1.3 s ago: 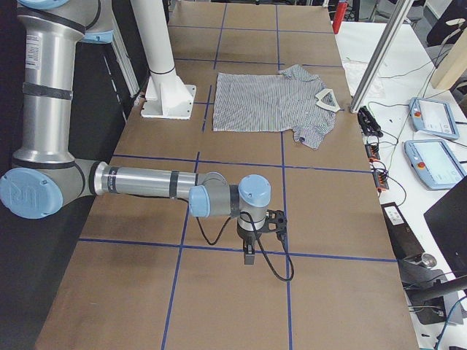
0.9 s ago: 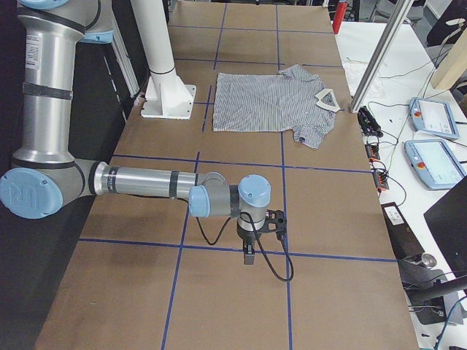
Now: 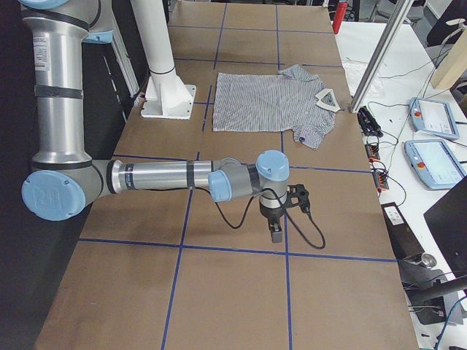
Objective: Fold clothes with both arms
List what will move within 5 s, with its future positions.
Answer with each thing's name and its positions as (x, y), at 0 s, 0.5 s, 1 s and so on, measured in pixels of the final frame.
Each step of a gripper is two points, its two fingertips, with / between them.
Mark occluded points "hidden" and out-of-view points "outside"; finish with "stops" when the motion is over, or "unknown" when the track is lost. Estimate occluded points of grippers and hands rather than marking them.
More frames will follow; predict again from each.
robot's left gripper: outside/(265, 6) outside/(281, 1) stops
robot's right gripper: (272, 215)/(278, 238) (296, 194)/(308, 215) (314, 149)/(322, 167) (325, 128)/(327, 139) (317, 135)/(318, 143) (318, 138)/(319, 145) (318, 142)/(319, 149) (317, 143)/(318, 151) (317, 146)/(317, 149) (317, 143)/(317, 143) (312, 116)/(312, 116)

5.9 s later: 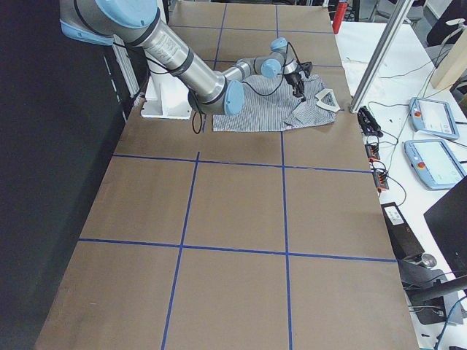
robot's left gripper: outside/(282, 1) outside/(282, 1) outside/(284, 1) (295, 13)/(289, 18) (299, 40)/(299, 44) (301, 61)/(302, 65) (301, 64)/(301, 68) stops
robot's right gripper: (304, 102)/(304, 102) (305, 96)/(304, 98) (312, 86)/(311, 95) (327, 95)/(330, 107) (335, 122)/(343, 136) (335, 129)/(343, 144) stops

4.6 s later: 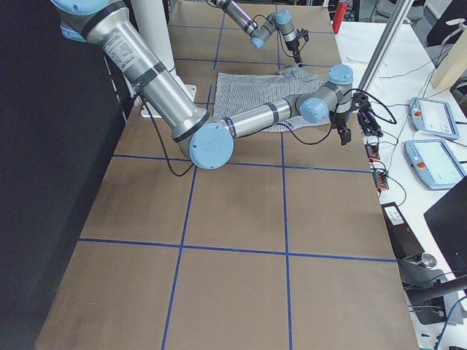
robot's left gripper: (300, 64)/(300, 68) (299, 64)/(299, 68) (298, 66)/(298, 69) (298, 68)/(298, 68) (299, 66)/(299, 66) (299, 75)/(299, 75) (298, 85)/(298, 85) (295, 78)/(295, 84) (282, 64)/(282, 72) (258, 62)/(257, 67) (237, 69)/(236, 74)
robot's right gripper: (335, 130)/(343, 145) (334, 131)/(343, 146) (333, 132)/(342, 148) (333, 133)/(342, 148) (333, 133)/(342, 148) (333, 132)/(341, 148) (333, 133)/(341, 148) (328, 124)/(334, 140) (296, 110)/(297, 126) (247, 108)/(245, 123) (226, 107)/(223, 121)

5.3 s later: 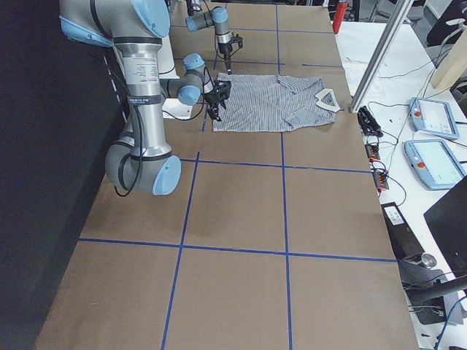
robot's left gripper: (231, 71)/(231, 76) (224, 73)/(223, 78) (222, 74)/(222, 78) stops
robot's right gripper: (224, 107)/(220, 121) (224, 108)/(220, 122) (224, 108)/(220, 122) (224, 108)/(220, 122) (224, 108)/(220, 122) (224, 109)/(220, 123) (223, 114)/(220, 127) (221, 122)/(218, 130) (220, 123)/(217, 131) stops

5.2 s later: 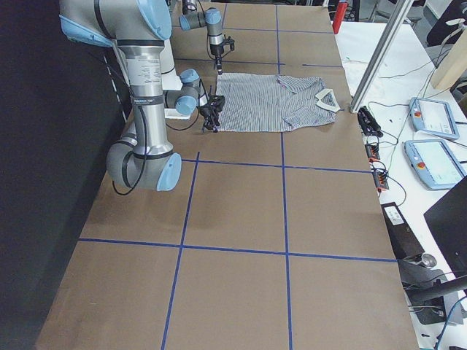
striped polo shirt: (273, 103) (274, 103) (269, 103) (264, 104) (258, 105) (263, 104) (266, 105) stops
robot's left gripper: (221, 76)/(221, 76) (221, 76)/(221, 76) (217, 68)/(217, 69) (208, 44)/(208, 44) (217, 43)/(217, 43) (241, 45)/(241, 45) (263, 54)/(263, 54) (276, 66)/(276, 66) (277, 70)/(277, 70) (276, 68)/(277, 71) (270, 60)/(270, 68)
robot's right gripper: (219, 126)/(216, 132) (218, 129)/(218, 130) (219, 123)/(219, 123) (207, 102)/(207, 102) (220, 91)/(220, 91) (255, 91)/(255, 91) (284, 105)/(284, 106) (298, 118)/(298, 119) (299, 125)/(299, 125) (299, 124)/(298, 129) (302, 120)/(303, 133)

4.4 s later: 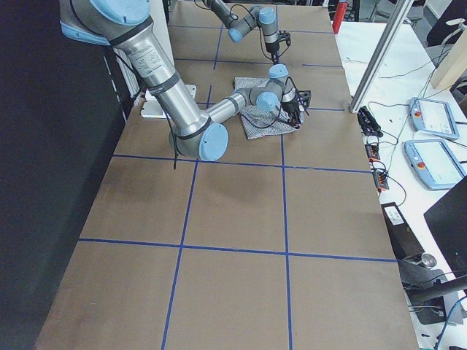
striped polo shirt: (267, 107) (267, 107) (266, 107) (266, 107) (266, 107) (266, 107) (267, 106) (270, 103) (277, 96) (285, 88) (289, 85)
robot's left gripper: (276, 69)/(277, 71) (272, 60)/(271, 68) (250, 65)/(249, 72) (237, 76)/(237, 80) (237, 79)/(237, 83) (237, 80)/(237, 83) (238, 80)/(238, 80) (258, 70)/(258, 70) (290, 62)/(290, 62) (313, 62)/(313, 63) (315, 49)/(313, 56)
robot's right gripper: (299, 124)/(298, 129) (302, 119)/(302, 132) (302, 123)/(304, 137) (301, 123)/(304, 137) (301, 123)/(304, 138) (301, 123)/(304, 138) (301, 124)/(304, 138) (301, 124)/(303, 138) (301, 125)/(303, 139) (301, 125)/(303, 139) (302, 115)/(301, 129)

